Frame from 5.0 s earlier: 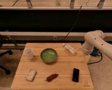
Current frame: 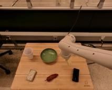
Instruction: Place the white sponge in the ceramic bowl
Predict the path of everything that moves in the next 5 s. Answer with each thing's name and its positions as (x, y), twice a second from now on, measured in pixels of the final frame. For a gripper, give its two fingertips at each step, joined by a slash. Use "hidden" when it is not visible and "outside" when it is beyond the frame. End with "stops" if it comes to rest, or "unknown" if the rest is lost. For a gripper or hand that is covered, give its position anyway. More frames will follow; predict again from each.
robot's right gripper: (69, 65)/(59, 57) (66, 66)/(55, 58) (62, 66)/(51, 60) (59, 67)/(48, 61) (56, 68)/(44, 63) (52, 68)/(40, 65) (49, 68)/(37, 66) (46, 69)/(34, 68) (43, 70)/(31, 69) (41, 71)/(28, 71) (41, 71)/(28, 71)

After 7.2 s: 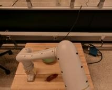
white rectangular sponge: (31, 76) (31, 75) (31, 71) (30, 66) (35, 62) (40, 57) (45, 55) (47, 54) (48, 54) (49, 53) (49, 54)
robot's right gripper: (34, 75)/(29, 76) (31, 74)/(31, 74) (30, 71)/(30, 71) (30, 66)/(29, 66) (36, 60)/(35, 60) (42, 56)/(41, 56) (46, 55)/(45, 55) (48, 54)/(47, 54) (52, 54)/(46, 52) (55, 54)/(44, 51) (55, 54)/(45, 51)

